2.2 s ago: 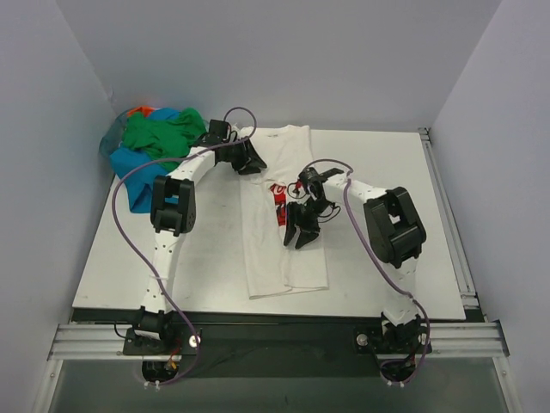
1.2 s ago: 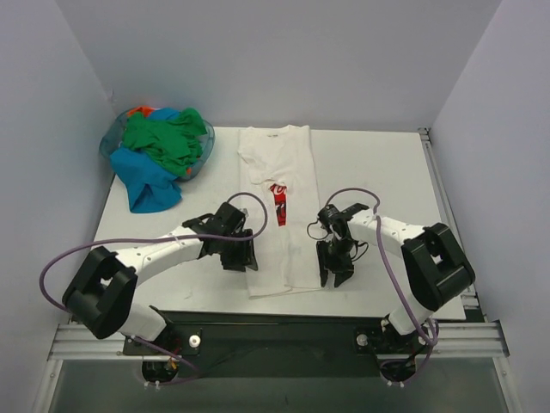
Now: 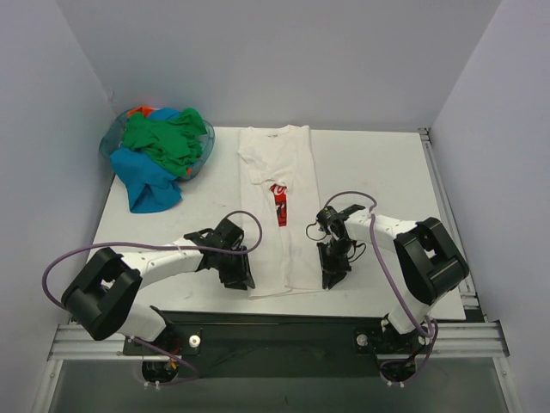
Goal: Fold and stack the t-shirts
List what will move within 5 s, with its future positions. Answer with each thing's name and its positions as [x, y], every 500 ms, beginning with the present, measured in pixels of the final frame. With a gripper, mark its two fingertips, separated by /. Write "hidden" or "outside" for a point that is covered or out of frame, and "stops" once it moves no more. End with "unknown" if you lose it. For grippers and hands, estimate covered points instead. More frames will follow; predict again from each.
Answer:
white t-shirt with red print: [281, 213] [281, 213] [281, 216] [282, 220] [283, 213] [282, 201] [282, 197] stops
robot's left gripper: [247, 288]/[254, 286] [249, 293]/[255, 291] [252, 295]/[252, 295] [247, 301]/[247, 301] [255, 269]/[255, 269] [256, 235]/[256, 235] [255, 211]/[255, 211] [248, 200]/[248, 200] [240, 198]/[249, 194] [245, 229]/[254, 226] [243, 239]/[253, 235]
robot's right gripper: [324, 287]/[328, 287] [324, 287]/[328, 287] [324, 289]/[327, 289] [330, 296]/[333, 296] [324, 262]/[328, 262] [321, 225]/[324, 225] [314, 203]/[317, 204] [314, 192]/[317, 193] [310, 188]/[326, 192] [322, 227]/[336, 230] [322, 237]/[333, 240]

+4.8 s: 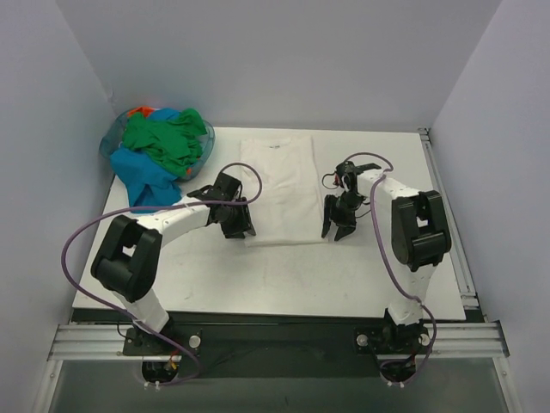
white t-shirt with red print: [282, 193] [282, 193] [282, 193] [282, 193] [282, 196] [284, 208] [288, 226] [292, 229] [294, 227] [291, 221] [292, 219]
robot's left gripper: [245, 236]/[254, 233] [242, 243]/[252, 240] [242, 248]/[253, 244] [253, 245]/[253, 245] [250, 247]/[250, 247] [246, 248]/[246, 248] [238, 261]/[238, 261] [241, 233]/[241, 233] [248, 211]/[248, 211] [246, 202]/[246, 202] [238, 195]/[247, 190]
robot's right gripper: [323, 236]/[335, 239] [321, 242]/[328, 244] [322, 243]/[327, 244] [324, 244]/[327, 244] [327, 244]/[329, 245] [331, 249]/[334, 250] [339, 262]/[343, 263] [339, 227]/[342, 228] [336, 198]/[339, 198] [329, 188]/[332, 188] [317, 180]/[339, 183]

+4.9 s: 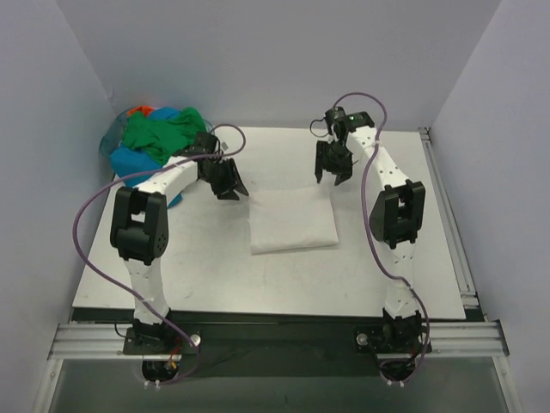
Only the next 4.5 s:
white t-shirt with red print: [292, 219] [292, 219] [292, 219] [292, 219] [292, 221] [324, 227] [380, 228] [409, 234] [415, 236] [415, 236]
robot's left gripper: [240, 199]/[248, 195] [235, 205]/[247, 199] [241, 218]/[251, 212] [248, 223]/[252, 221] [249, 224]/[256, 220] [247, 218]/[256, 213] [243, 229]/[252, 225] [241, 228]/[250, 225] [237, 221]/[247, 218] [221, 220]/[232, 218]
robot's right gripper: [320, 182]/[336, 184] [321, 191]/[345, 197] [321, 207]/[342, 217] [317, 211]/[335, 221] [316, 220]/[320, 222] [346, 227]/[350, 228] [408, 229]/[413, 229] [437, 231]/[453, 233] [402, 203]/[438, 204] [343, 212]/[378, 216]

